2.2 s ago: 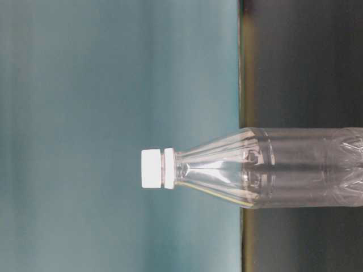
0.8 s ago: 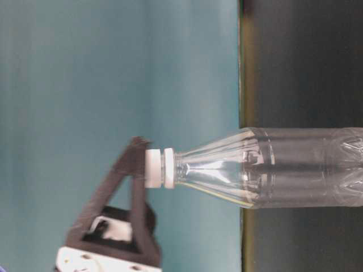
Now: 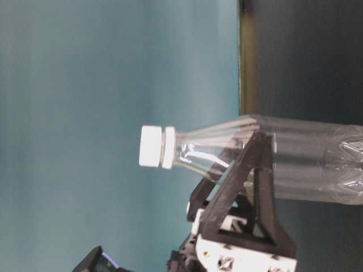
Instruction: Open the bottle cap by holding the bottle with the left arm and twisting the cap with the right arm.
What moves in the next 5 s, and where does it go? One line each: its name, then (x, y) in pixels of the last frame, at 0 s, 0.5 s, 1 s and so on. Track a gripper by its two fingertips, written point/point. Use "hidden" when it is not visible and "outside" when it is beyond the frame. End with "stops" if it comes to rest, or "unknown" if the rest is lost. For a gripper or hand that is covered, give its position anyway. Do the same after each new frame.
clear plastic bottle: (267, 157) (268, 180) (267, 178) (267, 176) (267, 174) (267, 174) (267, 173) stops
white bottle cap: (150, 146) (151, 181) (151, 179) (150, 176) (150, 175) (150, 174) (150, 173) stops
left gripper: outside outside outside outside (85, 178)/(110, 133) (133, 191)/(146, 149) (151, 182)/(158, 155) (155, 171)/(156, 166) (156, 162)/(151, 176) (168, 150)/(152, 178) (183, 137)/(153, 176)
right gripper: (264, 132)/(243, 131) (362, 155)/(324, 158) (361, 153)/(325, 157) (358, 151)/(325, 156) (356, 150)/(326, 155) (356, 149)/(326, 155) (357, 149)/(326, 154) (359, 149)/(327, 154) stops

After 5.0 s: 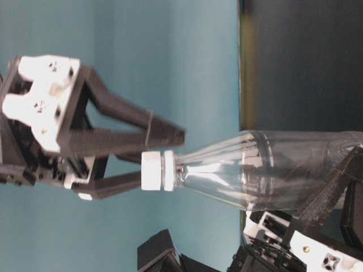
left gripper: (185, 137)/(154, 177) (147, 140)/(135, 146) (119, 174)/(140, 128) (142, 191)/(159, 141) (147, 188)/(158, 145) (151, 180)/(157, 151) (152, 169)/(152, 164) (154, 160)/(149, 175) (156, 160)/(149, 178) (161, 160)/(149, 179) (156, 142)/(143, 164)

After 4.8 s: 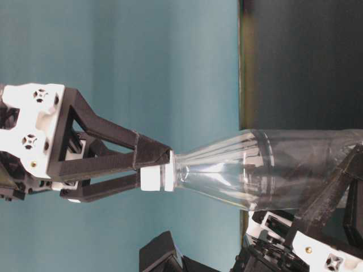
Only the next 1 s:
left gripper: (171, 155)/(149, 178) (132, 121)/(133, 141) (120, 84)/(119, 93)

